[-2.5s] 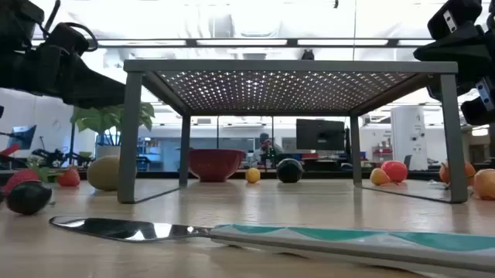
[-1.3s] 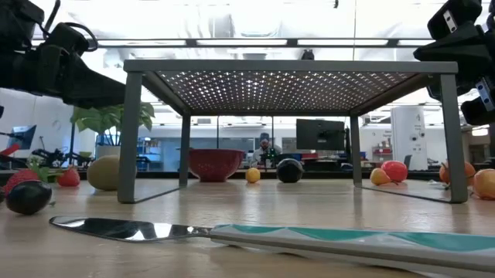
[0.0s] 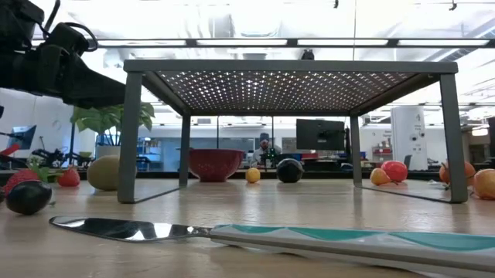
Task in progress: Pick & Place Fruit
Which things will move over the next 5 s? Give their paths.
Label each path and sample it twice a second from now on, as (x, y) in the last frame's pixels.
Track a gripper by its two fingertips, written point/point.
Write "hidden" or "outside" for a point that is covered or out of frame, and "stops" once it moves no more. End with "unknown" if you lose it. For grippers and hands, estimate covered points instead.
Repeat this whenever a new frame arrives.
robot's right gripper: outside outside outside (347, 16)/(347, 16) outside outside outside outside outside (391, 9)/(390, 14) (360, 34)/(360, 34)

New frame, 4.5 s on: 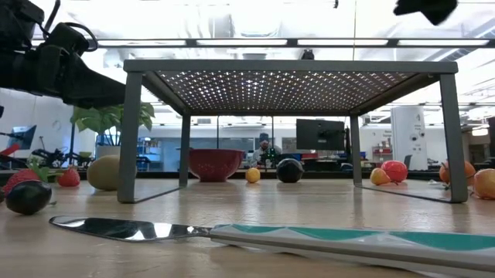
robot's left gripper: (137, 102)/(129, 97) (137, 102)/(129, 97) (137, 102)/(129, 97) (139, 41)/(134, 13) outside (139, 16)/(148, 11) (159, 42)/(160, 59) (164, 76)/(155, 100) (169, 97)/(157, 123) (171, 112)/(157, 140) (181, 127)/(166, 155)
robot's right gripper: (391, 9)/(390, 14) (360, 34)/(360, 34) (359, 65)/(359, 65) (347, 78)/(347, 78) (341, 81)/(341, 81) stops

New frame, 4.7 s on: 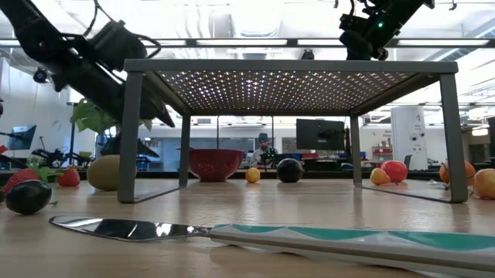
red colander: (213, 164) (213, 164) (213, 164) (213, 164) (213, 162) (211, 152) (209, 111) (215, 62) (214, 27) (219, 31) (225, 45)
robot's left gripper: (174, 121)/(159, 149) (183, 131)/(167, 159) (190, 136)/(178, 160) (186, 140)/(182, 151) (185, 141)/(185, 142) (185, 126)/(185, 127) (180, 88)/(180, 90) (180, 45)/(180, 46) (168, 7)/(168, 9) (165, 25)/(165, 27) (172, 32)/(171, 37)
robot's right gripper: (340, 79)/(340, 79) (340, 79)/(340, 79) (340, 80)/(340, 80) (341, 82)/(341, 82) (343, 85)/(343, 85) stops

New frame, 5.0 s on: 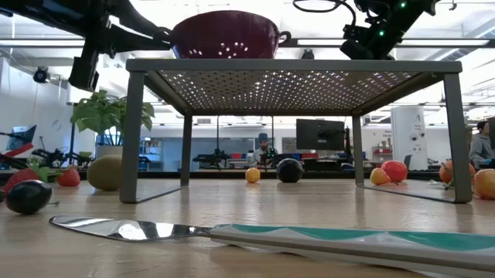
robot's left gripper: (172, 32)/(171, 37) (175, 14)/(171, 30) outside/(143, 17) outside outside (116, 11)/(117, 9) (118, 54)/(117, 53) (116, 77)/(115, 74) (72, 111)/(72, 109) (64, 127)/(63, 129) (77, 133)/(77, 135)
robot's right gripper: (346, 87)/(346, 87) (346, 87)/(346, 87) (346, 87)/(346, 87) (344, 86)/(344, 86) (340, 85)/(340, 85) (340, 86)/(340, 86) (338, 93)/(338, 93) (330, 85)/(330, 85) (333, 71)/(333, 71) (334, 76)/(334, 76) (334, 75)/(334, 75)

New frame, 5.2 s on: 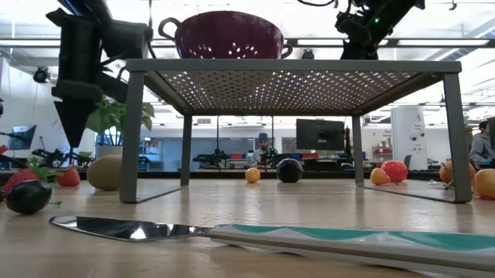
red strawberry: (68, 177) (68, 177) (68, 177) (68, 177) (67, 177) (66, 177) (88, 138) (123, 79) (169, 14) (204, 10) (212, 28)
robot's left gripper: (76, 136)/(77, 138) (71, 147)/(70, 151) (68, 163)/(68, 168) (71, 170)/(71, 175) (65, 171)/(64, 177) (61, 171)/(60, 174) (78, 141)/(79, 142) (125, 78)/(129, 72) (182, 7)/outside (209, 18)/(206, 3) (221, 48)/(219, 38)

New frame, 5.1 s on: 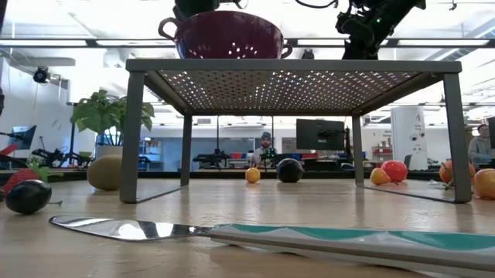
red strawberry: (213, 32) (214, 47) hidden hidden hidden hidden hidden hidden hidden hidden hidden
robot's left gripper: (221, 54)/(219, 44) (221, 64)/(219, 55) (218, 65)/(214, 52) (219, 21)/(217, 5) (188, 19)/(188, 6) (162, 38)/(161, 26) (147, 50)/(146, 39) (135, 60)/(135, 49) (103, 85)/(102, 76) (67, 110)/(65, 100) (43, 108)/(34, 90)

